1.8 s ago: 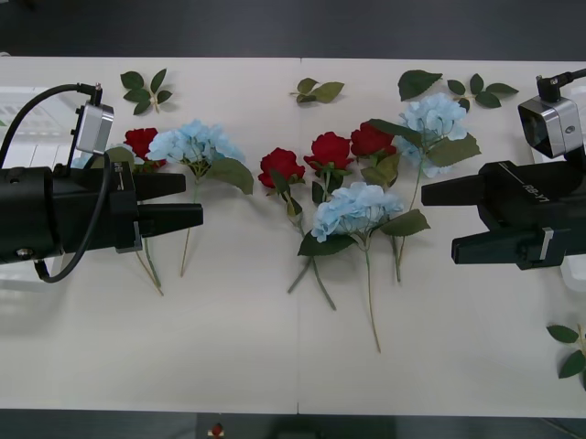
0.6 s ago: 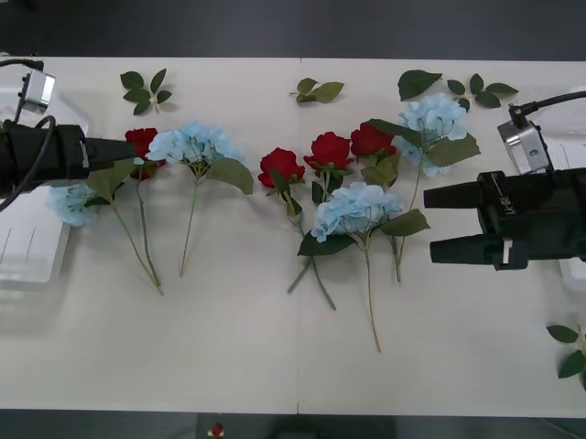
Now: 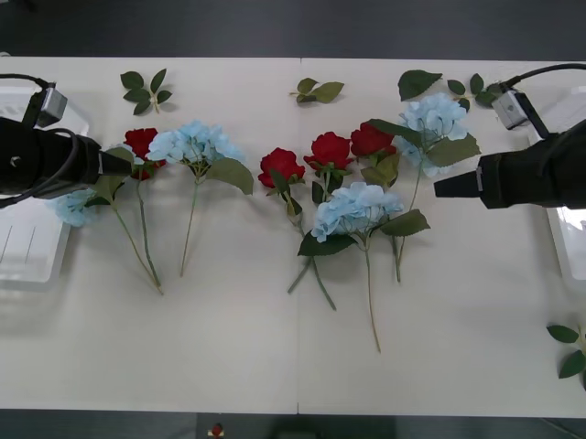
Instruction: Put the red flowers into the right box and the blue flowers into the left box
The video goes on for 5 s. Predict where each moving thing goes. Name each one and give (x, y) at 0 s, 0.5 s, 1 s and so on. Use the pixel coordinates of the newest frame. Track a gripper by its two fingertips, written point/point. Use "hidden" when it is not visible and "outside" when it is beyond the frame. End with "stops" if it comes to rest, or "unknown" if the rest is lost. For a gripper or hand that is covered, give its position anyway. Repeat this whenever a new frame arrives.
blue hydrangea: (104, 199) (104, 199) (102, 199) (99, 199) (97, 199) (58, 148) (18, 96) hidden hidden hidden hidden
blue hydrangea: (427, 155) (427, 155) (427, 155) (427, 155) (427, 155) (426, 155) (425, 155) (416, 150) (426, 131) (416, 118) (388, 116)
robot's left gripper: (127, 170)/(89, 182) (128, 186)/(72, 201) (133, 203)/(84, 225) (114, 201)/(80, 218) (102, 208)/(102, 209) (105, 182)/(105, 182) outside outside outside outside (32, 144)/outside
robot's right gripper: (437, 188)/(469, 182) (430, 177)/(473, 186) (412, 169)/(456, 179) (397, 156)/(440, 170) (395, 163)/(439, 173) (383, 160)/(426, 172) (397, 167)/(414, 172) (406, 169)/(406, 169) (423, 154)/(423, 155) (430, 120)/(431, 120) (425, 120)/(425, 120)

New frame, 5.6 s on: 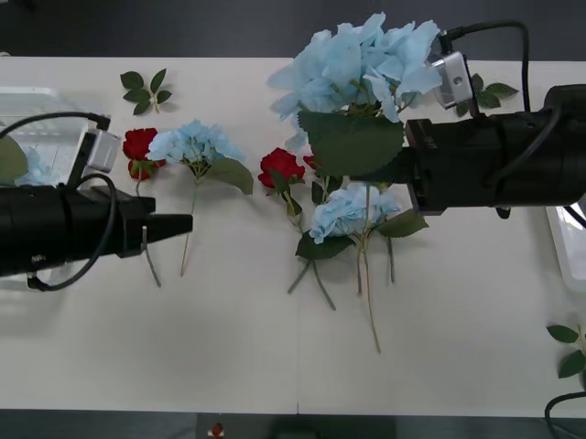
blue hydrangea: (355, 114) (337, 123) (319, 133) (300, 142) (300, 143) (267, 128) (142, 88) hidden hidden hidden hidden
robot's left gripper: (187, 221)/(156, 204) (232, 345)/(220, 286) (320, 331)/(293, 273) (347, 298)/(316, 247) (336, 264)/(328, 252) (326, 253)/(326, 253) (216, 193)/(216, 192) (24, 183)/(23, 183) outside outside outside
robot's right gripper: (348, 164)/(348, 164) (302, 193)/(302, 193) (297, 198)/(297, 198) (297, 191)/(297, 191) (297, 191)/(297, 191) (297, 188)/(298, 183) (293, 203)/(301, 171) (301, 203)/(319, 181) (338, 164)/(380, 158) (351, 158)/(398, 157) (358, 173)/(403, 176)

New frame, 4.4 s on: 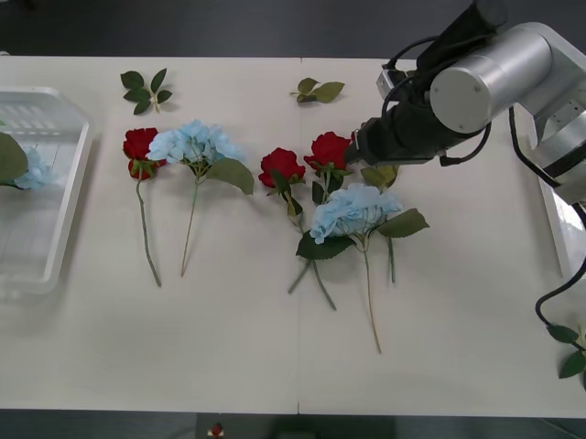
red rose: (380, 178) (380, 178) (380, 178) (380, 178) (381, 178) (410, 162) (495, 126) (584, 104) hidden hidden hidden
red rose: (143, 179) (143, 179) (143, 179) (143, 179) (143, 179) (143, 179) (143, 179) (143, 179) (144, 177) (122, 178) (116, 170)
robot's left gripper: outside outside outside (34, 198)/(9, 191) (143, 196)/(102, 183) (128, 188)/(81, 185) (146, 193)/(102, 194) (157, 189)/(113, 185) (136, 188)/(131, 188) (132, 176)/(131, 176) (95, 184)/(95, 184)
robot's right gripper: (349, 157)/(396, 156) (357, 172)/(402, 174) (355, 169)/(399, 172) (360, 179)/(395, 180) (376, 178)/(376, 178) (387, 166)/(388, 166) (502, 124)/(503, 124) outside outside outside (566, 147)/outside

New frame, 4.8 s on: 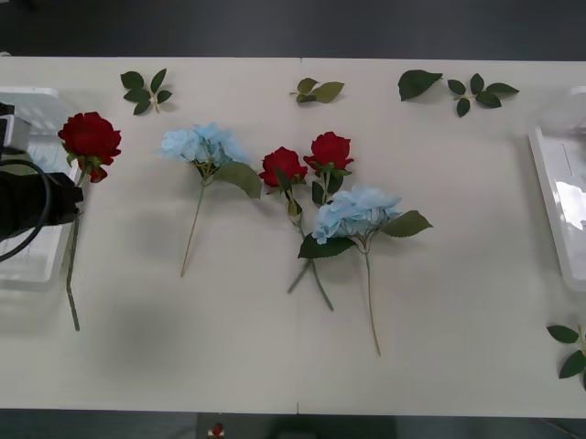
red rose: (85, 183) (162, 152) (238, 121) (255, 99) (261, 78) (289, 84) (304, 97) (318, 109) (332, 115) (344, 96) (473, 60)
robot's left gripper: (78, 194)/(77, 194) (156, 160)/(156, 160) (244, 155)/(244, 155) (268, 134)/(267, 134) (277, 114)/(277, 114) (302, 116)/(302, 116) (339, 144)/(339, 144) (339, 149)/(339, 149) (342, 149)/(337, 149) (276, 169)/(265, 164) (135, 200)/(128, 191)
robot's right gripper: outside (480, 177)/(535, 179) (366, 216)/(416, 220) (401, 218)/(421, 196) (427, 258)/(417, 220) (383, 267)/(372, 231) (325, 261)/(328, 224) (309, 260)/(311, 239) (312, 248)/(312, 248) (324, 227)/(324, 226) (470, 183)/(470, 183)

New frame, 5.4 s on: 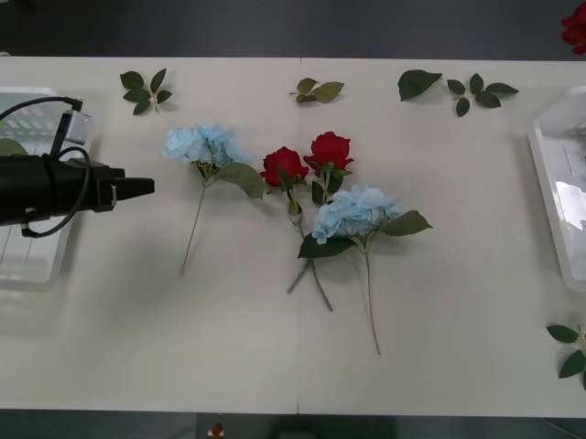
blue hydrangea: (209, 175) (209, 175) (209, 175) (212, 168) hidden hidden hidden (13, 167) stops
blue hydrangea: (362, 240) (362, 240) (362, 240) (362, 240) (362, 240) (362, 240) (362, 240) (361, 239) (359, 238) (356, 222) (350, 190)
red rose: (577, 32) hidden hidden (571, 161) hidden hidden (571, 161) (571, 161) (571, 161) (571, 161) hidden
robot's left gripper: (153, 184)/(128, 175) (204, 199)/(172, 188) (211, 198)/(189, 190) (211, 188)/(211, 188) (140, 138)/(140, 138) outside outside outside outside outside (43, 151)/(9, 140)
robot's right gripper: outside outside outside outside (535, 200)/(584, 198) (424, 233)/(465, 224) (349, 246)/(398, 239) (336, 256)/(382, 249) (348, 260)/(371, 257) (349, 254)/(350, 254) (358, 204)/(359, 204)

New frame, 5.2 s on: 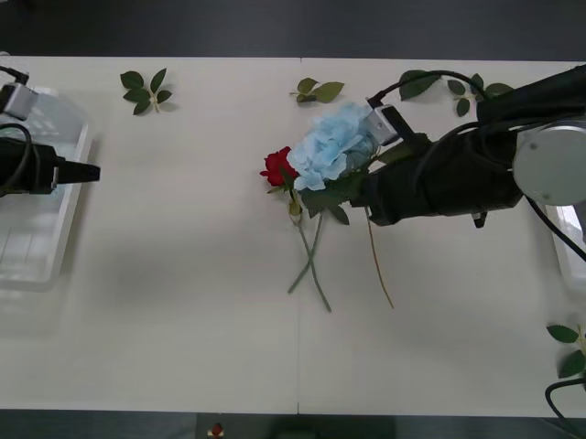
blue hydrangea: (346, 176) (338, 168) (330, 160) (324, 155) (322, 154) (313, 149) (221, 111) (78, 55) hidden hidden hidden
robot's left gripper: (96, 173)/(66, 164) (133, 244)/(121, 232) (260, 288)/(257, 251) (353, 286)/(338, 250) (367, 261)/(359, 248) (362, 250)/(361, 250) (274, 213)/(274, 213) (106, 151)/(106, 151) outside outside outside
robot's right gripper: (351, 197)/(351, 197) (357, 192)/(357, 192) (329, 192)/(329, 191) (304, 191)/(305, 191) (304, 190)/(304, 189) (301, 196)/(307, 184) (298, 205)/(321, 177) (299, 201)/(344, 200) (312, 185)/(360, 190) (307, 183)/(353, 190) (311, 190)/(355, 195)

